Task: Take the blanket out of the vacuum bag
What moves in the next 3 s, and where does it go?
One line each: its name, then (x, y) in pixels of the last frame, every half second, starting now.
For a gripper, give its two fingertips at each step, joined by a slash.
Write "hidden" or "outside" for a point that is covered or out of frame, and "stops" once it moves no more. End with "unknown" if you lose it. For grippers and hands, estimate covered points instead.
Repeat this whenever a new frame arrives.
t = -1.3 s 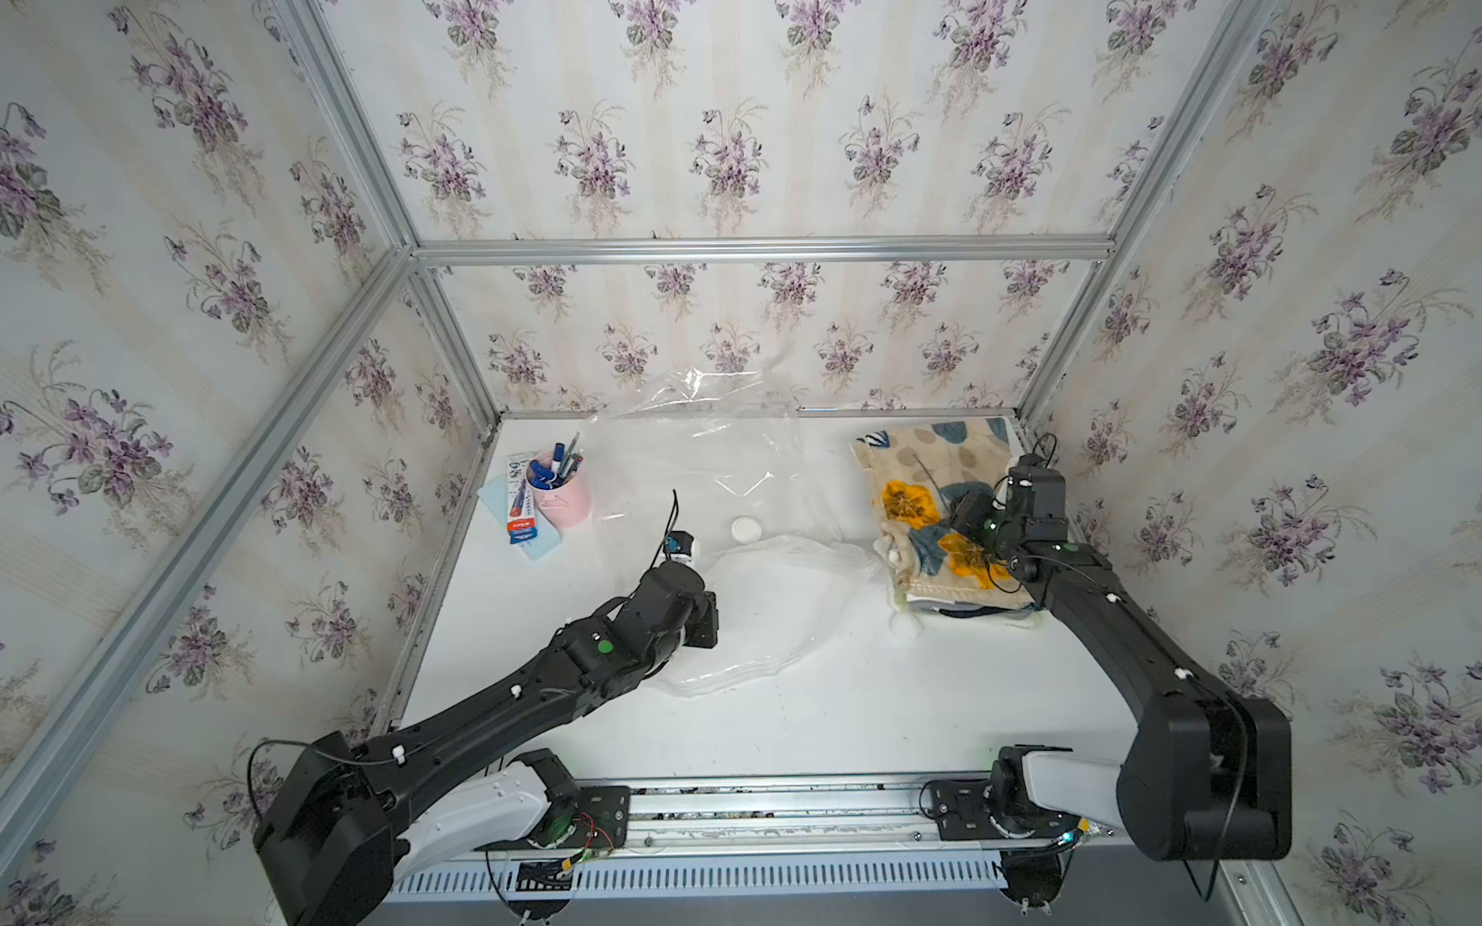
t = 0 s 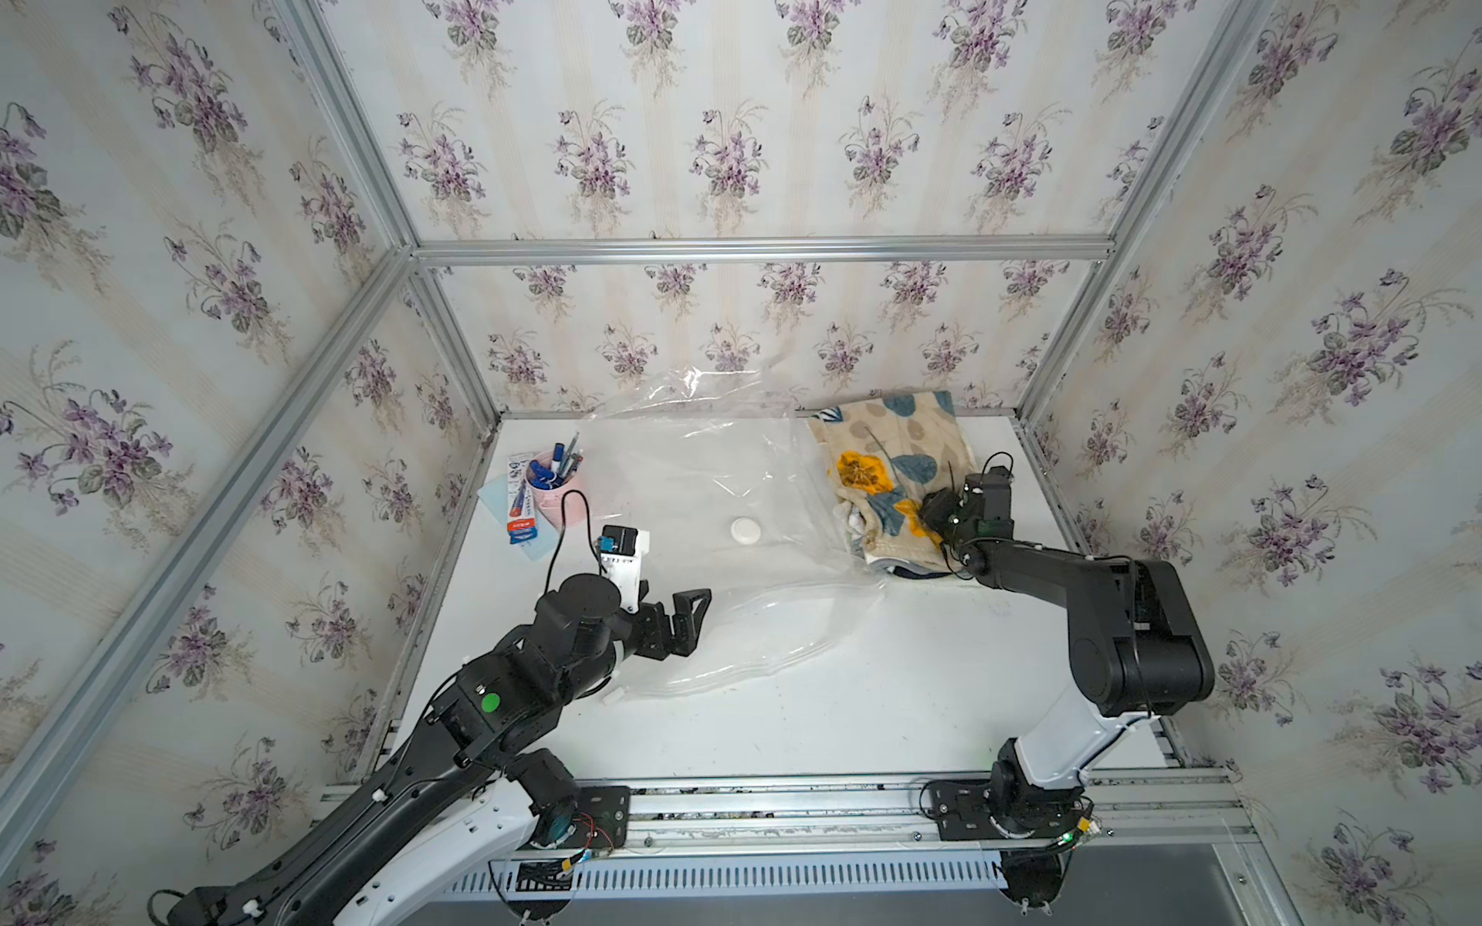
robot's left gripper: (651, 584)/(710, 594) (638, 572)/(701, 579) (569, 538)/(644, 531) (549, 552)/(614, 548) (540, 551)/(600, 543) (555, 531)/(612, 527) (558, 536)/(615, 532)
robot's right gripper: (925, 500)/(940, 515) (914, 479)/(929, 497) (930, 474)/(972, 490) (933, 549)/(992, 553) (929, 555)/(988, 554) (942, 514)/(1001, 518) (931, 527)/(987, 528)

